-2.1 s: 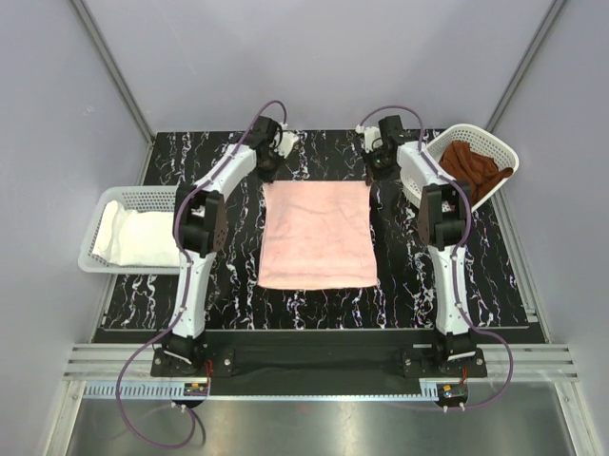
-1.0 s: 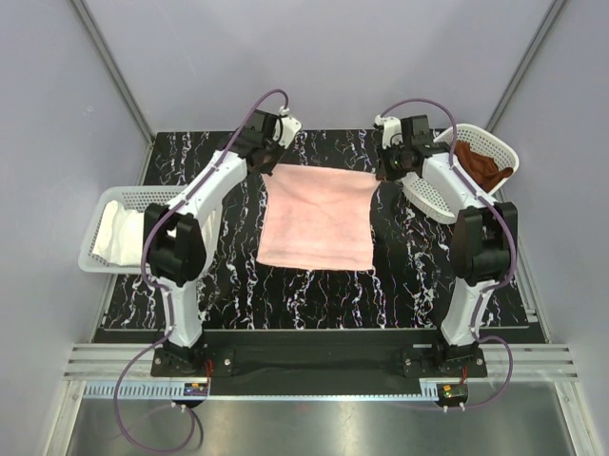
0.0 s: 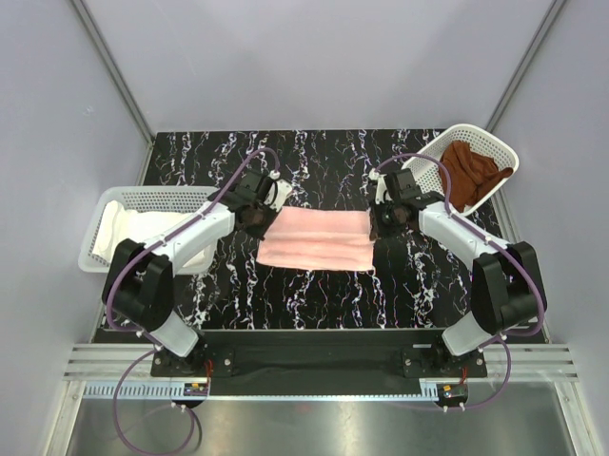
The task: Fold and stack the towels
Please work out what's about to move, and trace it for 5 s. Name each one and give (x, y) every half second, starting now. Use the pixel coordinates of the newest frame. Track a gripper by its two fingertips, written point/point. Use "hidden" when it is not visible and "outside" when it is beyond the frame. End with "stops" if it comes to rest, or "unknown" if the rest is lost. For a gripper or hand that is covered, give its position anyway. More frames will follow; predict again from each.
pink towel: (317, 238) (317, 240) (318, 242) (318, 242) (318, 242) (318, 242) (318, 242) (317, 243) (314, 246) (312, 251) (311, 254)
robot's left gripper: (261, 233)/(261, 233) (262, 253)/(266, 256) (250, 247)/(266, 250) (253, 254)/(267, 254) (261, 256)/(261, 256) (257, 249)/(263, 249) (257, 250)/(262, 249) (260, 246)/(260, 246) (250, 259)/(250, 259) (243, 250)/(256, 250) (251, 246)/(267, 247)
robot's right gripper: (372, 238)/(372, 238) (374, 253)/(379, 253) (368, 244)/(379, 247) (367, 256)/(378, 262) (372, 261)/(372, 261) (371, 251)/(371, 251) (370, 251)/(370, 251) (370, 252)/(370, 252) (370, 274)/(370, 274) (365, 271)/(373, 276) (355, 264)/(361, 267)

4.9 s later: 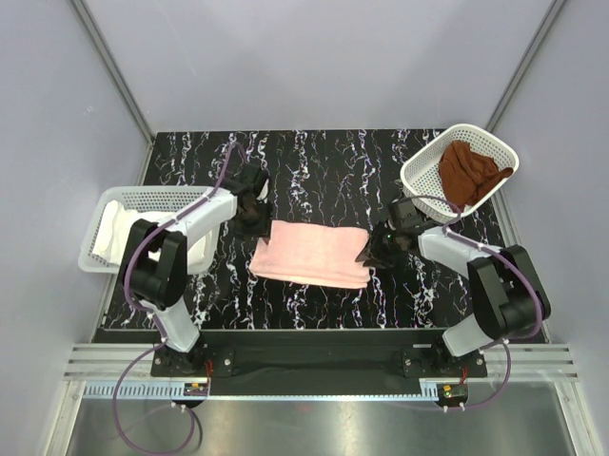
pink towel: (311, 254) (309, 254) (309, 254) (278, 248) (236, 238) (203, 229) (185, 226) (161, 234) (155, 234) stops
robot's left gripper: (251, 241)/(267, 241) (250, 248)/(266, 249) (265, 250)/(265, 250) (244, 233)/(244, 233) (192, 222)/(192, 222) (145, 211)/(145, 211) (118, 217)/(118, 217) (89, 216)/(111, 213) (180, 177)/(215, 175) (239, 207)/(270, 211) (249, 211)/(279, 218)
robot's right gripper: (357, 260)/(363, 264) (357, 261)/(364, 264) (353, 253)/(372, 260) (354, 252)/(377, 261) (354, 254)/(378, 262) (354, 257)/(378, 264) (347, 243)/(371, 249) (347, 245)/(371, 251) (358, 210)/(385, 218) (427, 146)/(455, 161) (455, 161)/(478, 176)

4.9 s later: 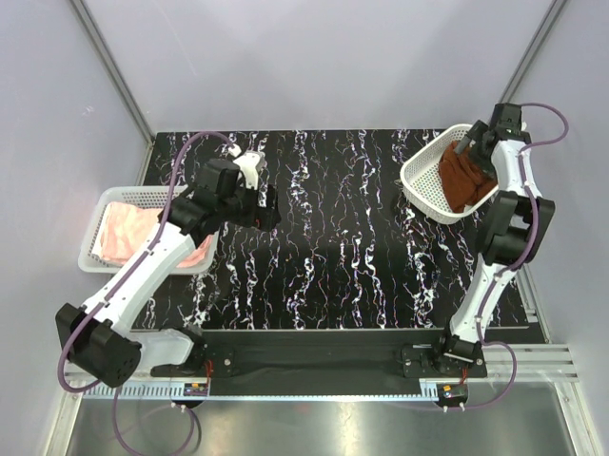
brown towel: (469, 174) (470, 171) (462, 164) (415, 213) (364, 249) (337, 262) (331, 265) stops
robot's left gripper: (249, 210)/(280, 218) (238, 197)/(272, 207) (233, 187)/(268, 194) (238, 201)/(272, 211) (243, 229)/(275, 234) (240, 220)/(269, 219) (285, 242)/(308, 247) (300, 272)/(322, 284) (306, 280)/(306, 280) (294, 232)/(294, 232) (274, 264)/(286, 270)
robot's right gripper: (458, 157)/(481, 174) (476, 166)/(476, 166) (485, 110)/(485, 110) (390, 182)/(390, 182) (307, 261)/(307, 261) (299, 269)/(315, 269) (370, 193)/(388, 201) (364, 208)/(379, 213) (363, 221)/(363, 221) (350, 181)/(350, 181) (355, 208)/(361, 210)

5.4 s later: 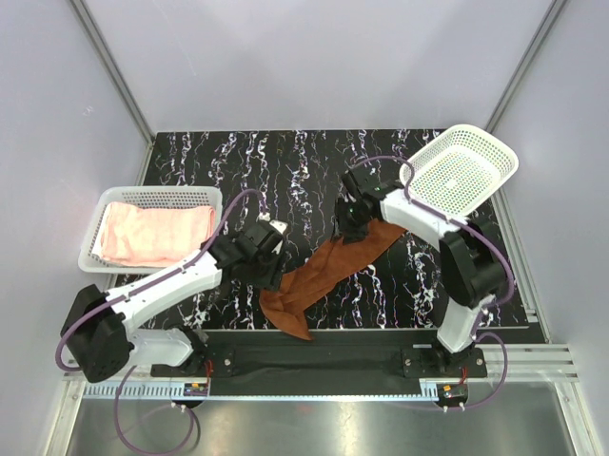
brown towel: (331, 265) (331, 265) (331, 265) (331, 265) (332, 256) (324, 201) (316, 192) (312, 223) (309, 220) (307, 211) (308, 209)
robot's left gripper: (260, 280)/(278, 286) (269, 285)/(269, 285) (258, 284)/(274, 287) (266, 290)/(270, 290) (269, 275)/(269, 275) (248, 120)/(248, 120) (242, 139)/(242, 139) (250, 151)/(250, 151) (221, 140)/(221, 140) (218, 148)/(218, 148) (219, 113)/(219, 113)
robot's right gripper: (333, 241)/(343, 242) (322, 295)/(333, 291) (302, 328)/(312, 319) (300, 347)/(309, 337) (316, 324)/(316, 324) (353, 174)/(353, 174) (374, 174)/(374, 174) (375, 203)/(375, 203) (394, 173)/(394, 173) (391, 177)/(391, 177) (410, 130)/(410, 130)

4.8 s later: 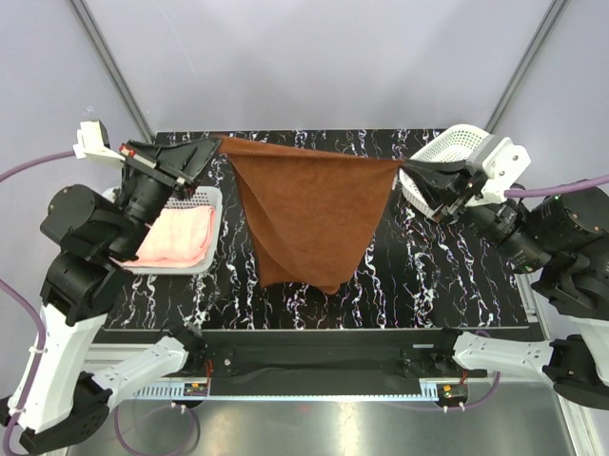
brown towel: (307, 208) (308, 210) (309, 212) (305, 207) (299, 198) (304, 206) (304, 208) (304, 217) (304, 225) (304, 230) (304, 230)
robot's left gripper: (218, 135)/(218, 135) (213, 118)/(213, 118) (216, 149)/(216, 149) (215, 119)/(215, 119) (239, 113)/(239, 113) (266, 136)/(266, 136) (261, 142)/(261, 142) (263, 157)/(263, 157) (261, 203)/(261, 203) (253, 244)/(260, 241) (261, 254)/(272, 252)
robot's right gripper: (401, 157)/(401, 157) (404, 126)/(404, 126) (400, 173)/(400, 173) (384, 117)/(384, 117) (358, 110)/(358, 110) (352, 135)/(352, 135) (355, 143)/(355, 143) (358, 163)/(358, 163) (356, 205)/(356, 205) (350, 245)/(358, 243) (342, 265)/(358, 267)

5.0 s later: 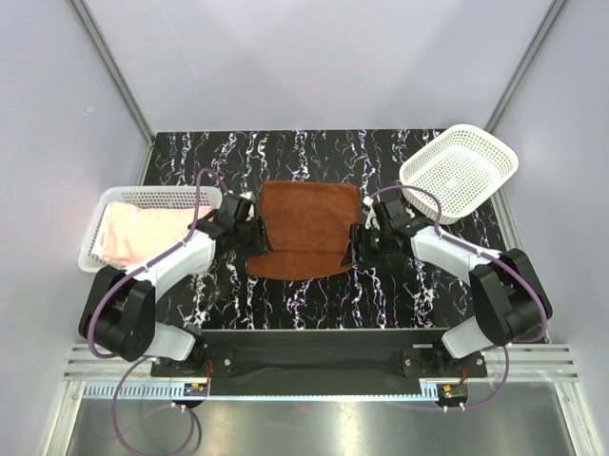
brown towel: (304, 230) (304, 230) (304, 230) (304, 232) (304, 233) (304, 233) (304, 233) (304, 233) (306, 234) (313, 241) (315, 243)
robot's left gripper: (261, 253)/(272, 250) (264, 261)/(275, 259) (265, 259)/(275, 256) (265, 253)/(276, 250) (264, 253)/(275, 250) (262, 271)/(272, 269) (265, 263)/(276, 261) (261, 254)/(273, 251) (261, 253)/(273, 251) (263, 262)/(275, 260) (265, 266)/(276, 264)
robot's right gripper: (342, 265)/(358, 266) (336, 264)/(352, 265) (335, 261)/(352, 262) (327, 261)/(340, 262) (341, 260)/(350, 262) (344, 271)/(355, 276) (346, 275)/(349, 276) (343, 273)/(349, 278) (353, 280)/(353, 280) (366, 282)/(375, 287) (367, 257)/(375, 259)

